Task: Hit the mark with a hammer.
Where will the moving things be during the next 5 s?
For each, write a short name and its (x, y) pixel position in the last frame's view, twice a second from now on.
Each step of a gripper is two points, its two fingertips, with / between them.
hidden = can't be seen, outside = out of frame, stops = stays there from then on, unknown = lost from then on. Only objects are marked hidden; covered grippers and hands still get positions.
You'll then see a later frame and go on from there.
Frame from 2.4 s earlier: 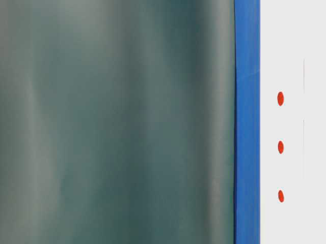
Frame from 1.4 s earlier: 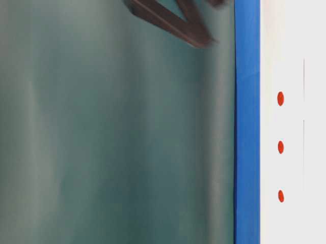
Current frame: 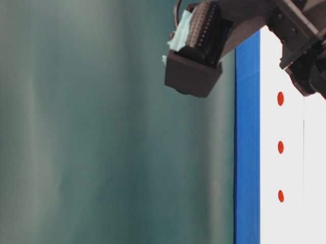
wooden mallet: hidden hidden (243, 183) (205, 168) (172, 158) (134, 158) (125, 159) stops
robot's left gripper: outside outside outside outside outside outside outside outside outside (95, 237)/outside (98, 229)/(82, 238)
robot's right gripper: outside outside (244, 116)/(242, 118) (200, 132)/(199, 130) (175, 134)/(173, 133) (140, 139)/(132, 140) (129, 142)/(120, 142) stops

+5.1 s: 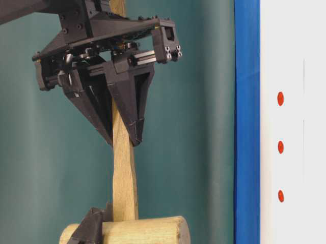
wooden mallet: (124, 159) (128, 160) (133, 161) (137, 162) (139, 162) (141, 163) (143, 164) (163, 161) (171, 151) (176, 139) (173, 130)
robot's left gripper: (98, 230)/(82, 239) (95, 230)/(79, 240) (94, 233)/(78, 243) (97, 233)/outside (97, 234)/outside (96, 235)/outside (96, 236)/outside (93, 232)/outside outside outside outside
robot's right gripper: (128, 142)/(119, 143) (132, 141)/(123, 142) (149, 132)/(98, 136) (167, 116)/(136, 122) (169, 114)/(147, 118) (156, 121)/(154, 121) (158, 121)/(156, 121) (159, 120)/(158, 120) (167, 96)/(166, 96) (172, 89)/(171, 89) (171, 96)/(170, 95)

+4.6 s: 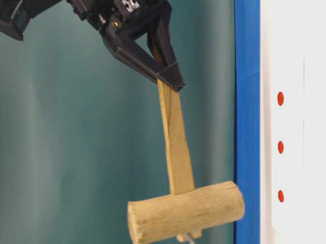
wooden mallet: (177, 137) (175, 130) (191, 137) (240, 140) (215, 121) (190, 101) (222, 89) (174, 75) (176, 55) (225, 51) (176, 70)
robot's right gripper: (173, 90)/(172, 90) (171, 97)/(170, 96) (195, 102)/(194, 101) (255, 97)/(252, 96) (174, 79)/(174, 78) (174, 57)/(174, 57) (247, 46)/(245, 46) (167, 19)/(167, 19) (194, 1)/(193, 2) outside (179, 2)/(179, 3)

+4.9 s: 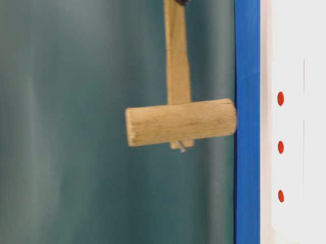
wooden mallet: (177, 61) (175, 93) (172, 124) (170, 150) (170, 151) (170, 152) (170, 152) (176, 154) (169, 156) (182, 160) (181, 161)
robot's left gripper: outside outside outside outside (138, 224)/(144, 243) (138, 225)/(141, 235) (138, 225)/(141, 235) (137, 226)/(139, 236) (132, 230)/(120, 238) (165, 243)/(133, 238) outside/(130, 238)
robot's right gripper: (182, 3)/(182, 4) (171, 30)/(171, 31) (170, 105)/(170, 105) (167, 110)/(167, 110) (167, 110)/(166, 110) (166, 111)/(166, 110) (166, 111)/(166, 110) (151, 114)/(149, 106) (138, 101)/(139, 96) (140, 100)/(138, 97) (171, 110)/(158, 108)

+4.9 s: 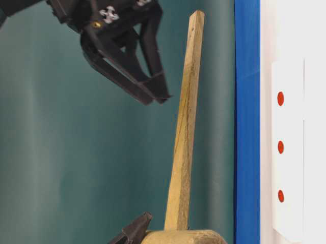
wooden mallet: (183, 161) (178, 162) (187, 164) (190, 163) (192, 160) (195, 152) (200, 150) (230, 158) (281, 165) hidden hidden
robot's left gripper: outside/(131, 238) outside/(124, 239) outside/(130, 240) outside/(121, 236) outside outside outside outside stops
robot's right gripper: (161, 104)/(151, 103) (210, 131)/(186, 128) (205, 128)/(200, 128) (209, 126)/(204, 127) (198, 119)/(194, 120) (195, 92)/(192, 93) (195, 92)/(193, 92) (209, 82)/(207, 84) (288, 76)/(281, 79) outside outside

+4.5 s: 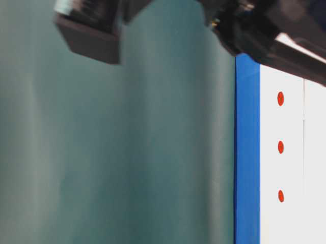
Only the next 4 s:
robot's right gripper: outside outside outside outside (241, 70)/(215, 90) (104, 15)/(109, 30) outside outside outside

